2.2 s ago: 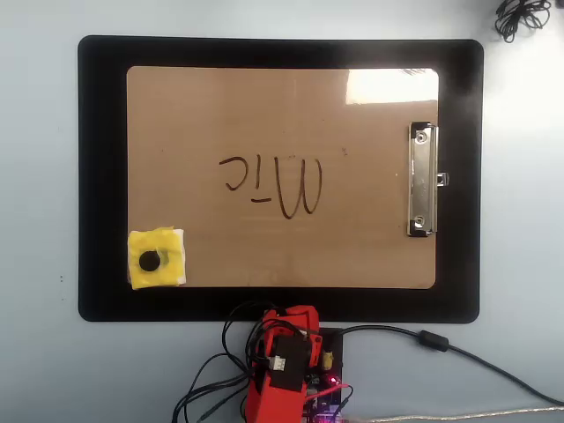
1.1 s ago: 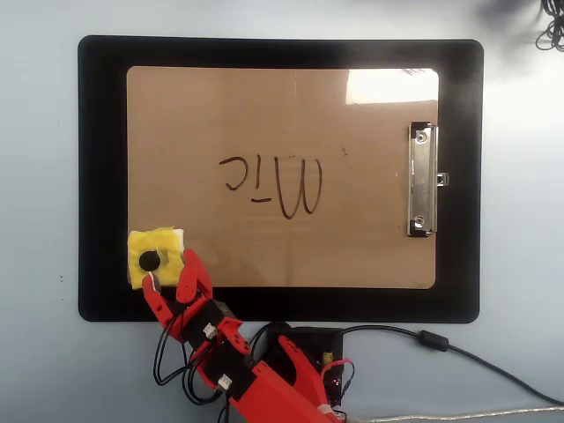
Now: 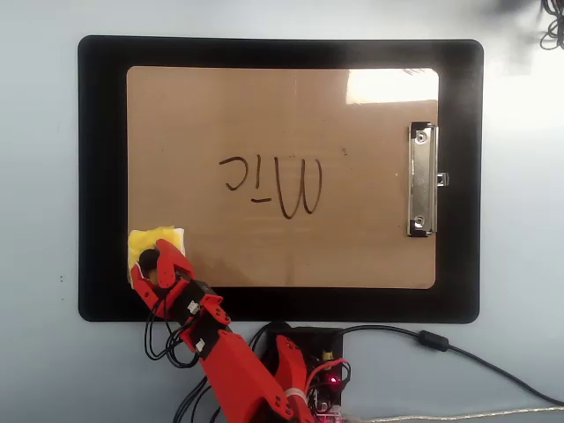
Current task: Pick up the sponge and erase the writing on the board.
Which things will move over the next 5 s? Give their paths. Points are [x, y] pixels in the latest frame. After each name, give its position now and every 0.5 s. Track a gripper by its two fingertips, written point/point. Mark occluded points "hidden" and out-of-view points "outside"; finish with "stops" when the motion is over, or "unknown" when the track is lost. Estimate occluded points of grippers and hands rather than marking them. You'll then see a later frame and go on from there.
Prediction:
yellow sponge with black knob: [157, 257] [159, 256] [305, 237] [317, 197] [323, 172] [310, 207] [297, 242] [296, 183] [307, 229] [318, 194] [302, 211]
red robot gripper: [137, 265]/[159, 241] [141, 259]/[162, 239] [289, 226]/[318, 227] [302, 185]/[330, 188] [310, 159]/[338, 163] [297, 194]/[324, 197] [284, 229]/[311, 231] [282, 170]/[309, 171] [293, 216]/[320, 219] [306, 180]/[333, 185] [290, 198]/[317, 201]

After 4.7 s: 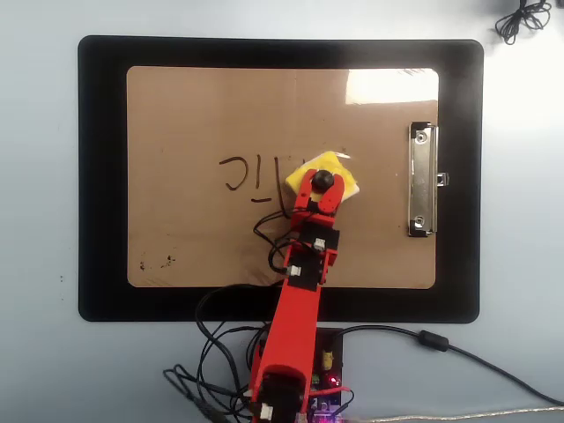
yellow sponge with black knob: [323, 184] [288, 228] [284, 233] [281, 228] [281, 216] [286, 202] [291, 188] [248, 179] [257, 222] [251, 217] [245, 213]
red robot gripper: [311, 170]/[337, 175] [277, 216]/[303, 219] [272, 221]/[299, 223] [269, 216]/[296, 217] [269, 203]/[295, 204] [275, 188]/[300, 190] [280, 173]/[305, 175] [234, 166]/[261, 163] [243, 211]/[269, 207] [237, 205]/[262, 201] [230, 199]/[255, 195]

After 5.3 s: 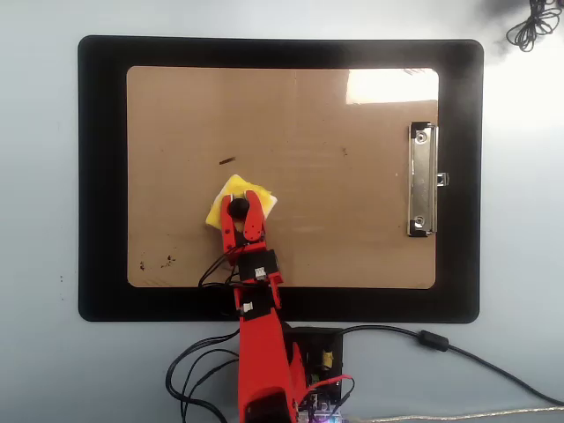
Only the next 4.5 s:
yellow sponge with black knob: [241, 210] [243, 202] [245, 194] [237, 193] [194, 221] [162, 243] [153, 250] stops
red robot gripper: [227, 196]/[250, 191] [229, 186]/[251, 182] [231, 176]/[252, 173] [223, 174]/[243, 171] [176, 202]/[196, 196] [141, 226]/[159, 216] [126, 241]/[152, 226] [146, 261]/[181, 242] [211, 288]/[234, 278] [276, 315]/[286, 314]

